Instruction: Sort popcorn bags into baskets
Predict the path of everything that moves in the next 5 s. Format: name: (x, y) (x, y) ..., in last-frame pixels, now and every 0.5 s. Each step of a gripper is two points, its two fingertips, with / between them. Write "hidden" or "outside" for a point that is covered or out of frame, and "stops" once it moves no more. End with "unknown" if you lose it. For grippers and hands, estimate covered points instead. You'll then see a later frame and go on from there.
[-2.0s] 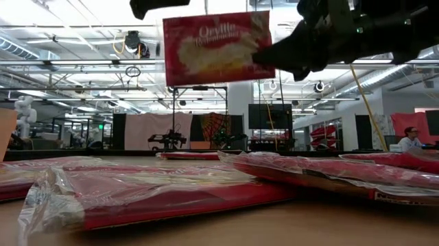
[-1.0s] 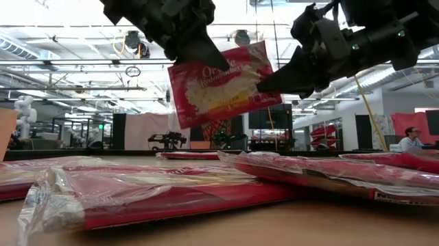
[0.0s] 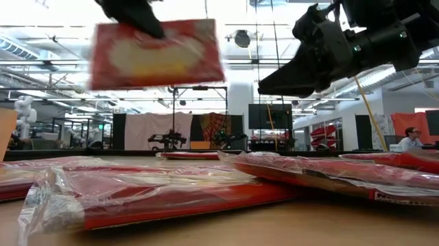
red popcorn bag: (156, 55) (51, 0) hidden hidden hidden hidden hidden hidden hidden hidden hidden
robot's left gripper: (160, 38)/(159, 36) outside outside outside outside outside outside outside outside outside outside
robot's right gripper: (258, 84)/(258, 90) (267, 94)/(266, 100) (267, 90)/(266, 96) (270, 87)/(268, 94) stops

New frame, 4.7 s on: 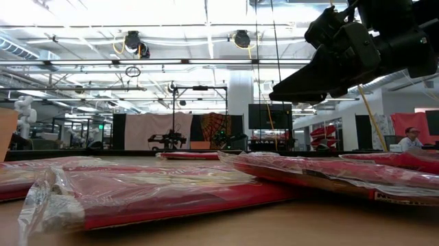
red popcorn bag: (403, 161) (403, 161) (403, 161) (403, 161) (403, 161) (403, 161) (410, 164) (361, 145) (312, 126) (263, 107) (189, 31)
robot's left gripper: outside outside (67, 62)/(66, 62) (138, 68)/(139, 67) (180, 86)/(181, 86) (200, 94)/(201, 94) (206, 92)/(207, 91) (225, 66)/(231, 57) (251, 87)/(273, 56) (268, 80)/(271, 77) (191, 7)/(192, 6)
robot's right gripper: (271, 88)/(268, 95) (271, 87)/(269, 96) (244, 62)/(247, 71) (259, 112)/(261, 111) (353, 127)/(343, 136) (357, 151)/(343, 165) (357, 154)/(353, 158) (293, 84)/(293, 84) (264, 63)/(264, 63) (254, 45)/(254, 45) (259, 8)/(259, 17)

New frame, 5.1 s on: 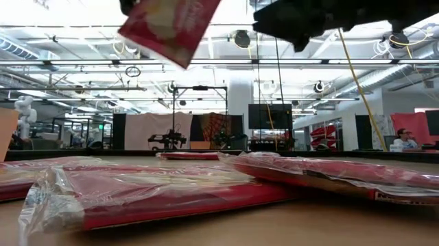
red popcorn bag: (173, 14) (169, 3) (170, 1) (195, 33) (232, 94) (245, 107) (231, 102) (146, 53) (19, 18) (1, 70) hidden
robot's left gripper: outside outside outside outside (193, 4)/outside (239, 64)/(239, 49) (227, 82)/(227, 80) (144, 1)/outside outside outside outside
robot's right gripper: (252, 13)/(252, 23) (211, 15)/(213, 33) outside/(179, 4) (220, 48)/(220, 49) (266, 97)/(265, 98) (282, 112)/(281, 113) (274, 110)/(273, 110) (256, 89)/(252, 91) (249, 81)/(246, 84) (246, 75)/(243, 79) (242, 70)/(239, 74)

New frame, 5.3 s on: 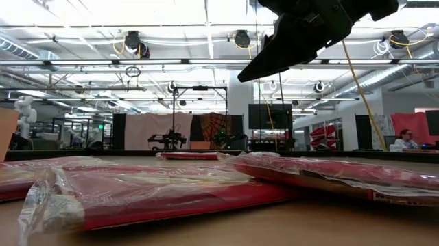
red popcorn bag: (346, 177) (346, 177) (346, 177) (346, 177) (346, 177) (346, 177) (334, 172) (296, 140) (263, 108) (229, 86) (148, 59)
robot's left gripper: outside outside (26, 56)/(23, 50) (114, 35)/(113, 29) (171, 35)/(169, 25) (211, 65)/(213, 55) (212, 75)/(215, 67) (216, 74)/(220, 66) (234, 63)/(242, 49) (229, 76)/(233, 66) (141, 33)/(141, 31)
robot's right gripper: (243, 70)/(240, 74) (242, 69)/(239, 74) (238, 62)/(236, 69) (246, 63)/(244, 74) (290, 85)/(282, 96) (306, 118)/(284, 130) (315, 165)/(292, 176) (297, 94)/(297, 94) (279, 60)/(279, 60) (268, 54)/(268, 54) (274, 37)/(271, 40)

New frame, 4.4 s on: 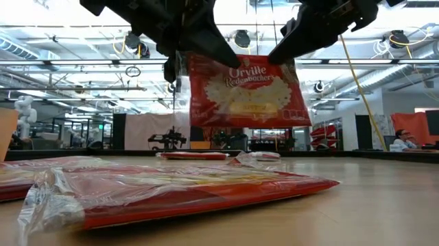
red popcorn bag: (246, 92) (164, 64) (83, 37) (1, 10) hidden hidden hidden hidden hidden hidden hidden
robot's left gripper: (230, 79)/(238, 66) (174, 45)/(174, 42) outside outside outside outside outside outside outside (55, 46)/(53, 45) (147, 49)/(148, 46)
robot's right gripper: (269, 55)/(269, 55) (270, 41)/(269, 42) (280, 45)/(274, 50) (285, 53)/(279, 58) (285, 53)/(279, 58) (283, 46)/(277, 52) (283, 45)/(277, 51) (283, 45)/(277, 51) (283, 46)/(277, 51) (341, 78)/(333, 85) outside

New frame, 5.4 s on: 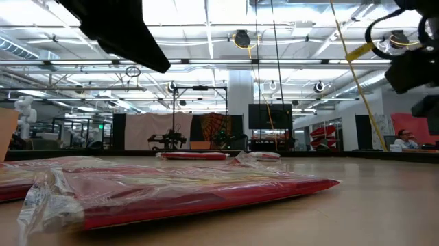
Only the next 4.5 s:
red popcorn bag: hidden hidden (384, 147) (323, 128) (302, 119) (277, 83) (251, 38) (242, 33) (240, 30) (245, 36)
robot's left gripper: (167, 71)/(169, 69) (187, 67)/(190, 65) (239, 62)/(243, 57) (264, 104)/(275, 92) (278, 92)/(283, 88) (255, 71)/(255, 71) (227, 14)/(227, 14) (217, 17)/(216, 18) (212, 19)/(212, 19) (206, 13)/(205, 31)
robot's right gripper: outside outside (318, 113)/(318, 113) (280, 72)/(280, 72) (276, 57)/(276, 57) (289, 21)/(288, 25) (300, 35)/(299, 52) (290, 28)/(286, 60) (241, 18)/(238, 48) (240, 20)/(240, 23)

